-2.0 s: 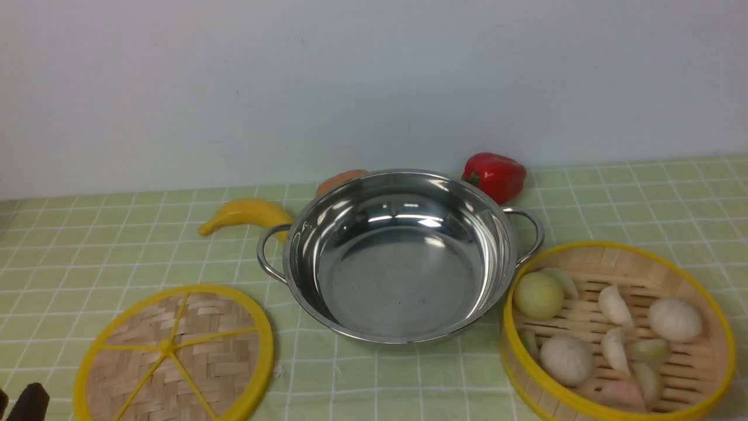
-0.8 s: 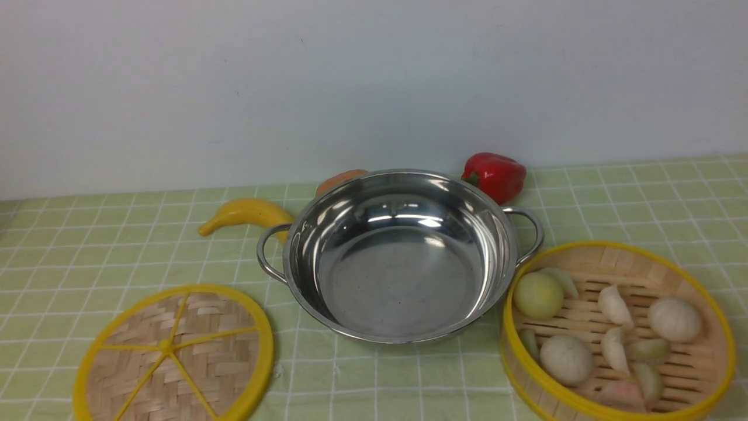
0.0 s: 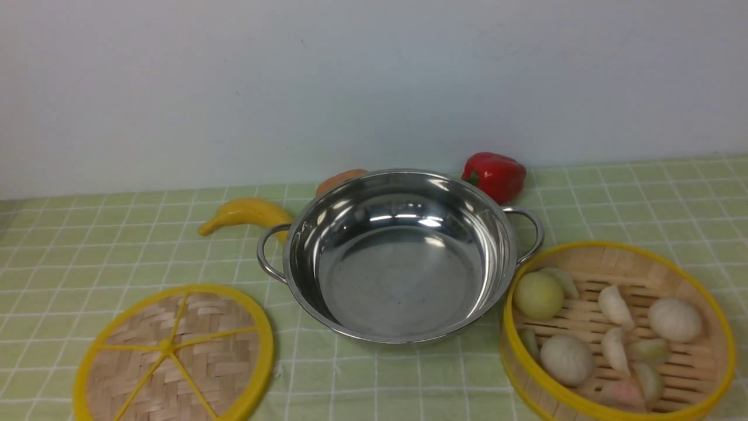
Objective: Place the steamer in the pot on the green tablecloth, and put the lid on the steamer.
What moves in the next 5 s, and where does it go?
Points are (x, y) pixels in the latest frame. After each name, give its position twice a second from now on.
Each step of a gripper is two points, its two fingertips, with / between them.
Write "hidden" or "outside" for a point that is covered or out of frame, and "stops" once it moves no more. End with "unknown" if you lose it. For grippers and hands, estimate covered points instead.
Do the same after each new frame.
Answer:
bamboo steamer with dumplings: (618, 337) (618, 337) (618, 337) (618, 337) (627, 342) (642, 332) (592, 242) (415, 203) (401, 244) (398, 249) (395, 254)
robot's left gripper: outside (54, 373)/(89, 367) (63, 417)/(98, 410) (61, 419)/(96, 413) (61, 417)/(96, 412) (61, 417)/(96, 412) (61, 416)/(96, 413) (62, 414)/(96, 411) (64, 405)/(98, 402) (70, 385)/(103, 382) (93, 373)/(125, 370)
robot's right gripper: outside outside outside (720, 306)/outside (715, 338)/(722, 339) outside (715, 199)/(723, 199) (492, 169)/(498, 169) (479, 224)/(485, 223) (480, 228)/(485, 227) (463, 224)/(478, 223)

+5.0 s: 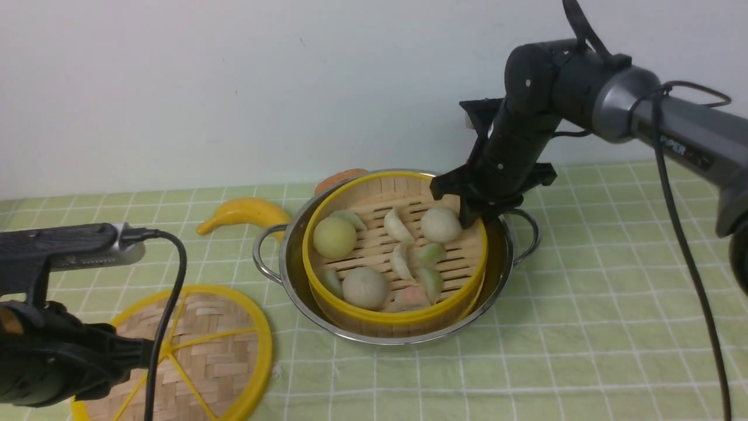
yellow-rimmed woven bamboo lid: (174, 363) (174, 363) (174, 363) (174, 363) (174, 363) (174, 363) (109, 307) (303, 254) (378, 241) (382, 228) (395, 244)
robot's left gripper: (93, 373)/(125, 370) (128, 355)/(156, 353) (155, 331)/(180, 331) (153, 350)/(179, 350) (162, 348)/(187, 348) (166, 355)/(179, 354) (84, 301)/(99, 301) (297, 212)/(310, 216) (385, 207)/(397, 212) (376, 201)/(388, 206) (386, 219)/(397, 223)
robot's right gripper: (463, 224)/(478, 223) (447, 175)/(478, 173) outside outside outside outside outside outside outside stops

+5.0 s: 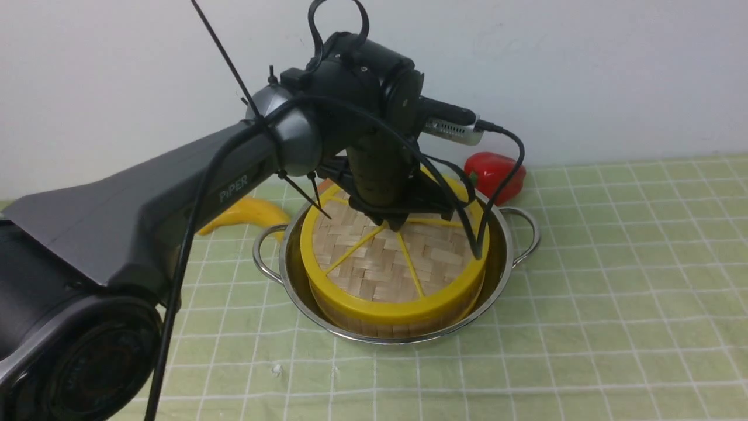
robot's left gripper: (386, 219)/(397, 223) (387, 220)/(398, 224) (386, 219)/(398, 223) (387, 218)/(399, 222) (349, 182)/(407, 205) (265, 64)/(276, 68) (171, 273)/(171, 273) (105, 354)/(108, 355) outside outside outside

